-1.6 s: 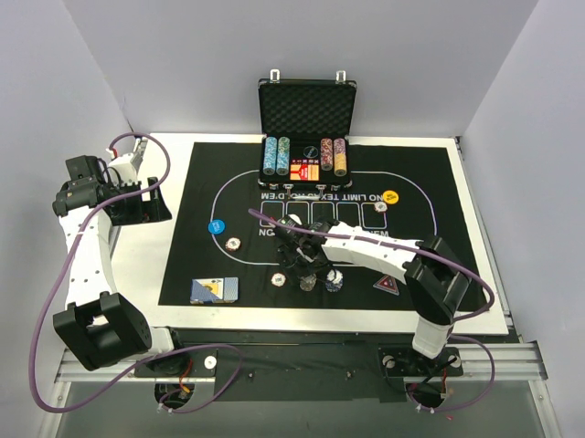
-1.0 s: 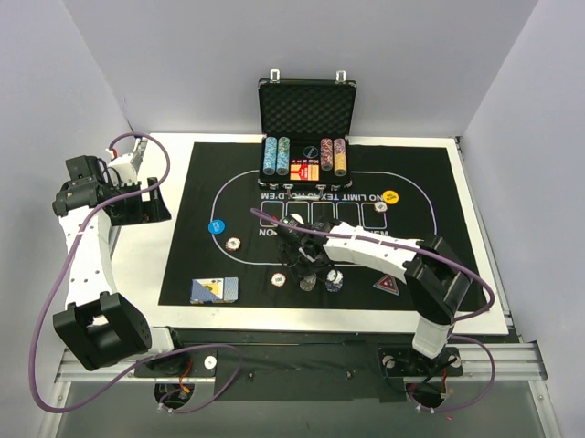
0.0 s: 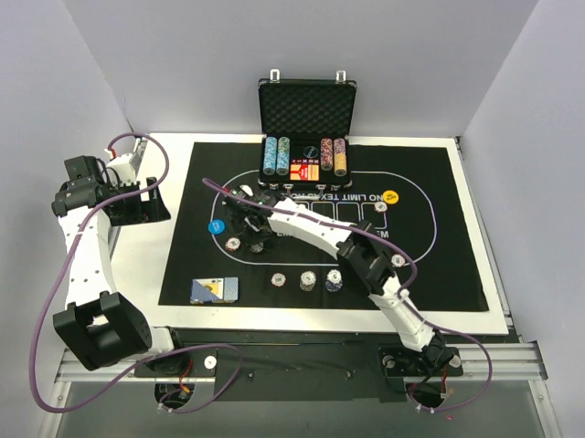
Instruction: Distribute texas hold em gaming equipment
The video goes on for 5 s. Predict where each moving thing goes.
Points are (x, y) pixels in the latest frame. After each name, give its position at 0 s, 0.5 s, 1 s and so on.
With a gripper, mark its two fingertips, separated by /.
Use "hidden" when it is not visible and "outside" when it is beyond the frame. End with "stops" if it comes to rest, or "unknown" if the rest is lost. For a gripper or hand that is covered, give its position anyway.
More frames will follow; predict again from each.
gray poker chip stack: (308, 281) (308, 281) (308, 281) (308, 281) (308, 281) (308, 281) (312, 276) (336, 244) (361, 211) (393, 204) (403, 207)
robot's right gripper: (248, 246)/(257, 242) (241, 241)/(250, 238) (239, 247)/(256, 239) (261, 234)/(283, 224) (297, 274)/(318, 263) (295, 282)/(314, 272) (300, 283)/(309, 278) (301, 270)/(310, 265) (350, 207)/(360, 208) (402, 201)/(410, 205) (401, 207)/(409, 211)

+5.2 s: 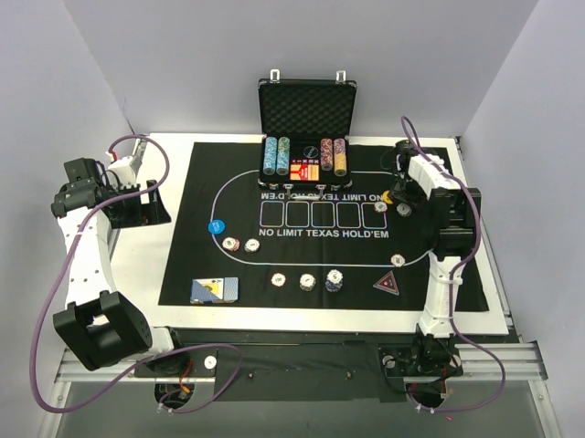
gray poker chip stack: (307, 284) (307, 284) (307, 284) (307, 284) (307, 284) (307, 284) (308, 269) (357, 248) (374, 254) (378, 262) (378, 267)
robot's right gripper: (399, 207)/(411, 212) (387, 193)/(404, 201) (292, 253)/(315, 246) (293, 282)/(315, 271) (294, 291)/(313, 281) (299, 288)/(310, 283) (303, 276)/(312, 273) (347, 238)/(357, 239) (372, 257)/(381, 259) (373, 260)/(383, 263) (372, 266)/(382, 269)

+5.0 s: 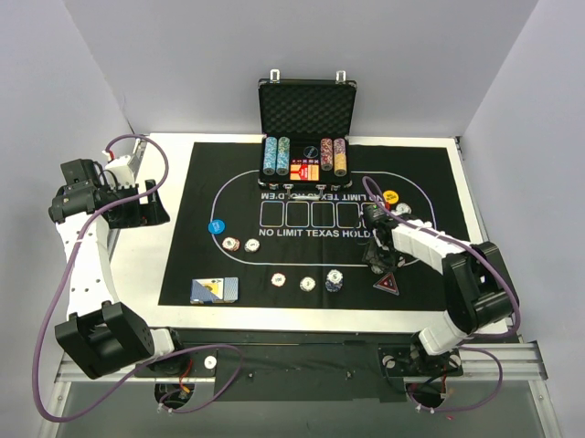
blue and white poker chip stack: (335, 276) (335, 276) (335, 276) (335, 276) (335, 276) (335, 276) (333, 272) (321, 257) (279, 248) (256, 261) (250, 263)
robot's right gripper: (372, 267)/(382, 270) (370, 266)/(386, 272) (341, 244)/(363, 247) (321, 276)/(343, 271) (323, 280)/(341, 275) (327, 280)/(339, 277) (329, 280)/(339, 278) (318, 257)/(328, 254) (269, 254)/(278, 250) (247, 263)/(256, 259) (241, 267)/(255, 260)

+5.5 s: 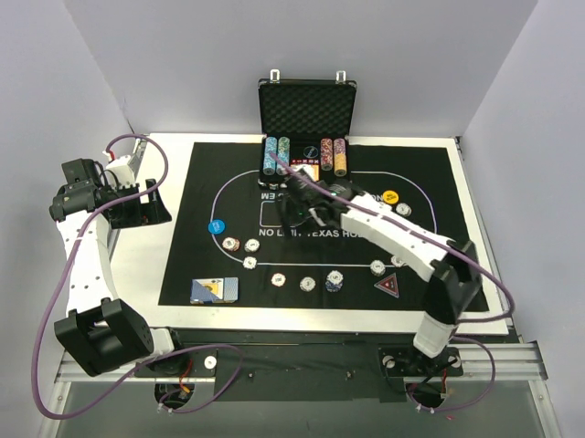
blue and white poker chip stack: (335, 279) (335, 279) (335, 279) (336, 276) (339, 270) (343, 264) (378, 222) (390, 214) (390, 219) stops
robot's right gripper: (288, 235)/(311, 228) (327, 272)/(350, 265) (322, 278)/(342, 272) (326, 279)/(337, 276) (327, 279)/(337, 277) (335, 263)/(345, 262) (379, 209)/(388, 212) (388, 212)/(397, 216) (387, 214)/(395, 218) (384, 211)/(398, 217) (333, 224)/(354, 226)

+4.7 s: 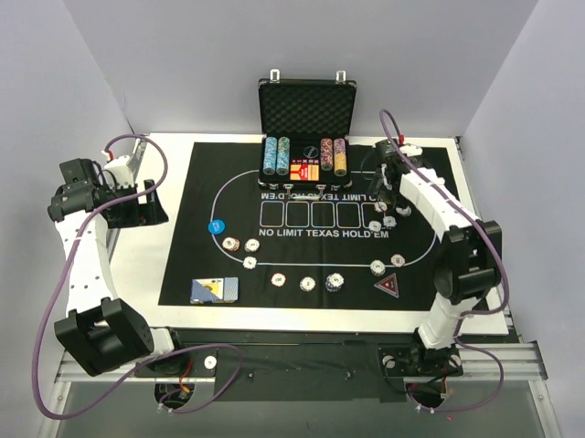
blue and white poker chip stack: (335, 282) (335, 282) (335, 282) (335, 282) (336, 280) (339, 274) (405, 242) (417, 259) (419, 264) stops
robot's left gripper: (138, 220)/(168, 218) (138, 220)/(167, 218) (138, 221)/(167, 218) (138, 222)/(168, 219) (138, 221)/(167, 218) (138, 221)/(167, 218) (138, 221)/(167, 218) (140, 225)/(169, 222) (142, 225)/(170, 224) (182, 237)/(203, 252) (207, 263)/(213, 289)
robot's right gripper: (378, 198)/(394, 204) (315, 260)/(337, 256) (319, 279)/(342, 273) (322, 284)/(339, 280) (327, 285)/(337, 283) (332, 273)/(342, 272) (399, 236)/(408, 241) (415, 257)/(422, 264) (409, 259)/(421, 271) (382, 227)/(402, 242) (368, 227)/(389, 239)

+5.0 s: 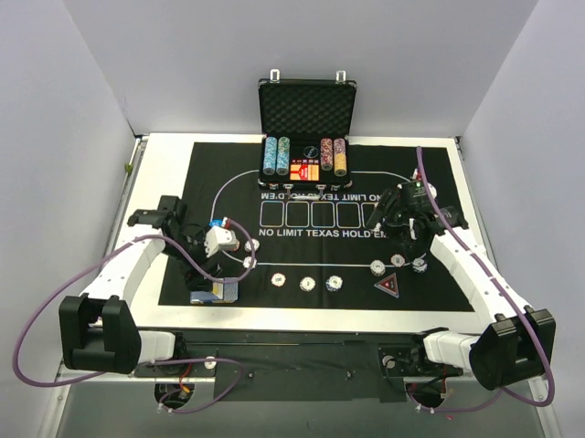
blue playing card deck box: (214, 290) (214, 290) (214, 290) (214, 290) (214, 290) (213, 291) (212, 294) (214, 286) (222, 258) (231, 235) (235, 239)
robot's left gripper: (208, 265)/(213, 291) (215, 274)/(214, 302) (216, 276)/(215, 304) (216, 278)/(214, 307) (216, 280)/(214, 303) (215, 271)/(214, 293) (213, 272)/(212, 296) (210, 282)/(210, 306) (222, 237)/(225, 261) (229, 226)/(231, 249) (234, 228)/(236, 251)
robot's right gripper: (368, 226)/(389, 238) (361, 211)/(382, 223) (359, 211)/(380, 223) (357, 212)/(378, 223) (356, 212)/(376, 223) (329, 215)/(349, 224) (303, 228)/(322, 235) (294, 238)/(313, 243) (268, 233)/(281, 241) (252, 233)/(262, 241) (237, 232)/(245, 239)

